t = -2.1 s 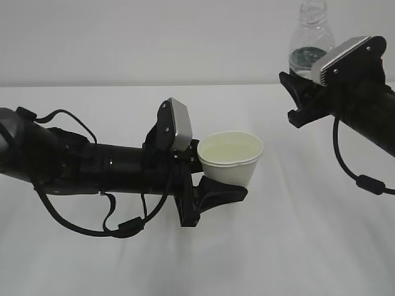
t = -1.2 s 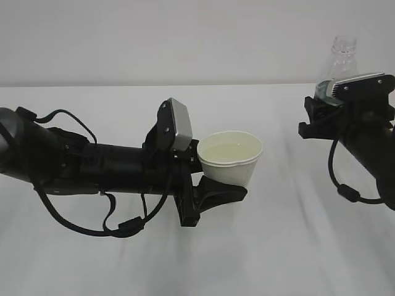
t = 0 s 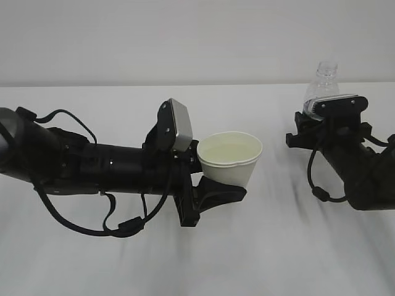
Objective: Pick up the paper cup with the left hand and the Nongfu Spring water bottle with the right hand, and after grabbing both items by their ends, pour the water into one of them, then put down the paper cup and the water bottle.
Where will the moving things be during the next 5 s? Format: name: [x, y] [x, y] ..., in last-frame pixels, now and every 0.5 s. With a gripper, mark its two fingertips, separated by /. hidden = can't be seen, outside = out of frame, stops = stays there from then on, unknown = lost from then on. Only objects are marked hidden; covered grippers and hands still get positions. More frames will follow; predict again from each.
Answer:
white paper cup: [230, 162] [229, 161] [229, 160] [228, 158] [227, 158] [224, 151] [220, 140] [204, 118] [168, 98] [132, 88] [113, 86]
clear water bottle with green label: [320, 107] [313, 111] [311, 111] [307, 110] stops
robot's left gripper: [235, 168]/[243, 191] [235, 168]/[243, 191] [234, 167]/[243, 189] [234, 165]/[243, 186] [231, 164]/[240, 185] [229, 158]/[239, 178] [226, 148]/[238, 167] [212, 124]/[227, 139] [172, 107]/[187, 118] [138, 98]/[154, 107] [120, 96]/[136, 104]
robot's right gripper: [299, 118]/[322, 114] [293, 122]/[315, 118] [290, 121]/[312, 117] [282, 125]/[309, 119] [287, 118]/[315, 113] [295, 120]/[325, 115] [306, 131]/[338, 125] [326, 153]/[361, 149] [328, 179]/[363, 174] [331, 171]/[367, 167] [338, 149]/[375, 145]

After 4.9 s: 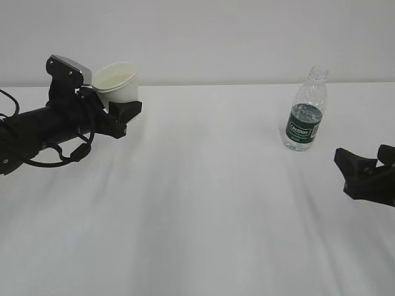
white paper cup: [117, 86] [98, 85] [86, 103] [85, 115] [85, 127] stops
robot's left gripper: [123, 96]/[139, 105] [102, 94]/[119, 101] [89, 111]/[105, 116] [87, 122]/[104, 127] [87, 131]/[103, 136] [86, 132]/[103, 137] [80, 131]/[105, 139] [74, 126]/[101, 133] [65, 128]/[92, 136] [46, 131]/[76, 138] [22, 97]/[55, 104]
robot's right gripper: [338, 157]/[375, 153] [344, 125]/[383, 119] [354, 114]/[394, 108] [353, 117]/[394, 111] [353, 120]/[394, 113] [353, 120]/[394, 113] [353, 121]/[393, 114] [352, 121]/[394, 114] [353, 121]/[394, 114] [353, 123]/[394, 116] [366, 110]/outside

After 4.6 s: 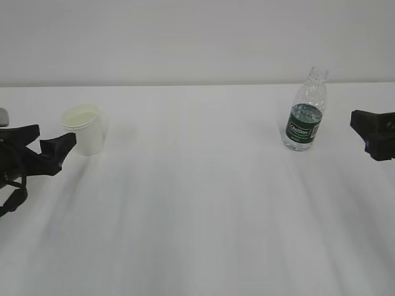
robot's left gripper: [41, 130]/[71, 137] [15, 88]/[49, 94] outside/[8, 56] outside outside stops
robot's right gripper: [355, 119]/outside [372, 105]/outside outside outside outside outside outside stops

